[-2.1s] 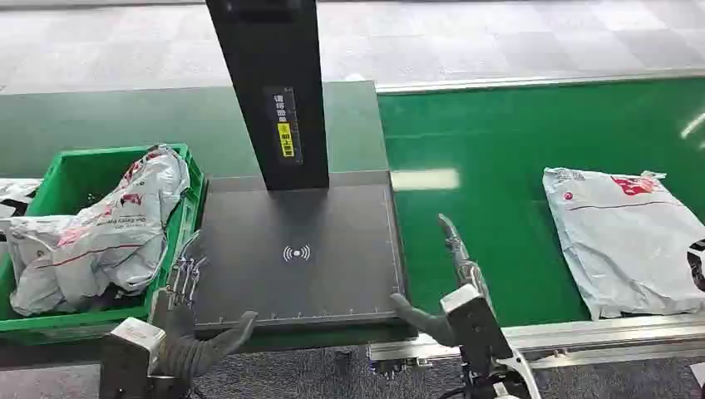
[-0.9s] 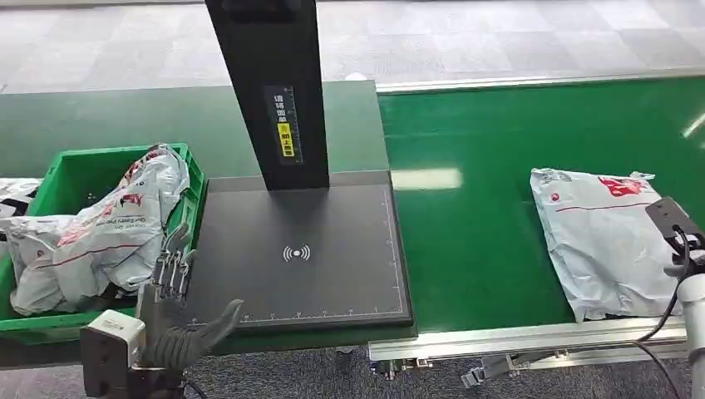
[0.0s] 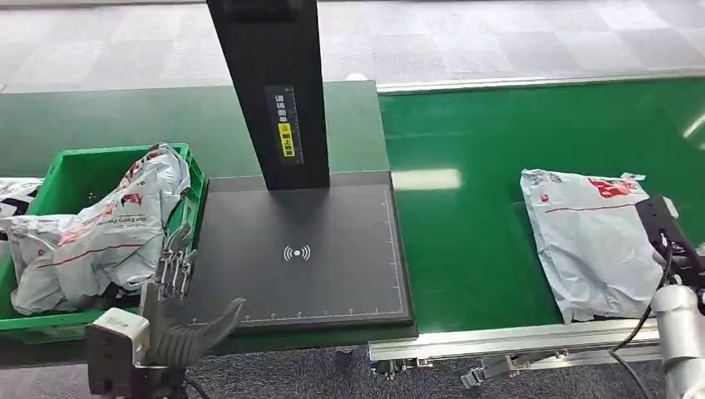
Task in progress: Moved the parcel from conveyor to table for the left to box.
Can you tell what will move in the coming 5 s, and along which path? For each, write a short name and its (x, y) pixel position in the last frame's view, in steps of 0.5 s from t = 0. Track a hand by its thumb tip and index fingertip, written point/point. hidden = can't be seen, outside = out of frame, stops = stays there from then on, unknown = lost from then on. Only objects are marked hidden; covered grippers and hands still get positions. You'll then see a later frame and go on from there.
white plastic parcel with red and black print: (609, 245) (604, 246) (603, 248) (588, 250) (578, 244) (578, 215) (565, 164) (438, 164) (309, 219) (299, 225) (290, 230)
left robot hand: (242, 300)/(188, 224) (253, 302)/(202, 220) (253, 304)/(204, 225) (253, 305)/(204, 227) (252, 305)/(202, 228) (247, 306)/(196, 229) (239, 305)/(184, 230) (231, 299)/(173, 225) (231, 295)/(173, 221) stops
right robot hand: (654, 256)/(703, 223) (637, 262)/(698, 220) (606, 283)/(650, 265) (587, 290)/(622, 267) (576, 285)/(600, 265) (581, 262)/(598, 247) (579, 226)/(597, 212) (477, 222)/(491, 205) (368, 264)/(379, 238) (359, 260)/(362, 232) (350, 257)/(345, 226)

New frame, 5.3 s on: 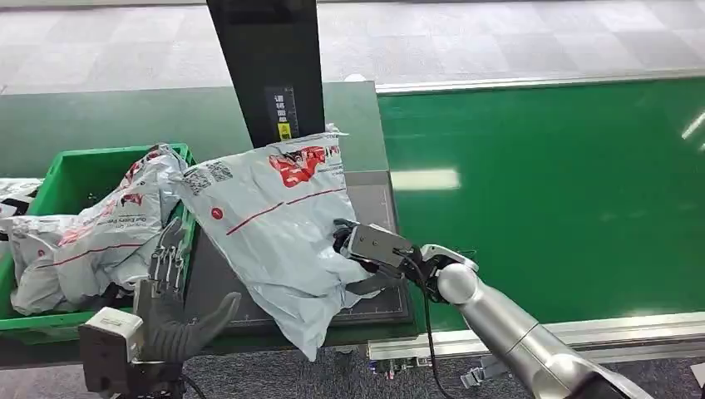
white plastic parcel with red and black print: (284, 234) (289, 245) (291, 247) (292, 249) (293, 251) (293, 254) (295, 256) (295, 260) (289, 270) (300, 247) (229, 190)
left robot hand: (237, 294)/(180, 218) (180, 282)/(85, 214) (199, 260)/(86, 172) (295, 238)/(279, 158) (295, 253)/(292, 180) (294, 268)/(305, 203) (296, 278)/(316, 228) (305, 272)/(314, 254) (306, 270)/(312, 260) (310, 231)/(315, 218) (260, 195)/(266, 182)
right robot hand: (345, 255)/(335, 223) (336, 300)/(321, 219) (350, 298)/(346, 195) (379, 296)/(386, 187) (380, 291)/(387, 182) (382, 285)/(389, 177) (382, 278)/(389, 172) (378, 269)/(388, 166) (380, 274)/(388, 169) (387, 282)/(395, 176) (387, 278)/(398, 172)

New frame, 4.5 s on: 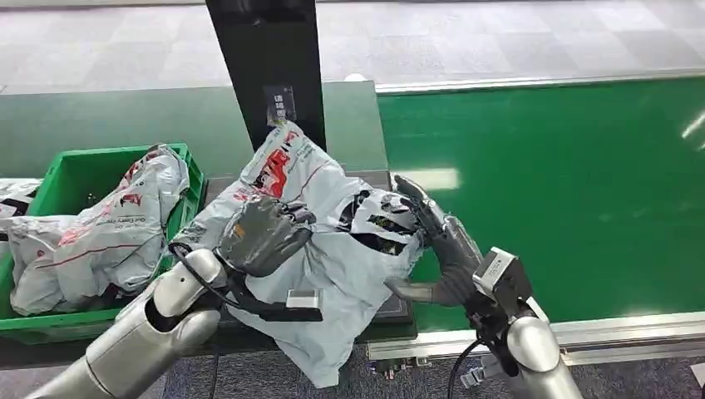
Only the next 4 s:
white plastic parcel with red and black print: (300, 247) (229, 190) (201, 140) (134, 123) (87, 126) (84, 143) (93, 164) (97, 172) (97, 172)
left robot hand: (310, 231)/(315, 218) (260, 195)/(266, 182) (165, 125)/(165, 111) (91, 95)/(84, 81) (29, 92)/(15, 80) (37, 108)/(24, 97) (47, 136)/(14, 111) (44, 159)/(0, 130) (68, 190)/(0, 154)
right robot hand: (387, 282)/(395, 176) (387, 278)/(398, 172) (394, 281)/(411, 177) (397, 293)/(415, 186) (399, 294)/(416, 186) (399, 290)/(417, 183) (397, 289)/(416, 183) (399, 292)/(419, 187) (410, 295)/(439, 192)

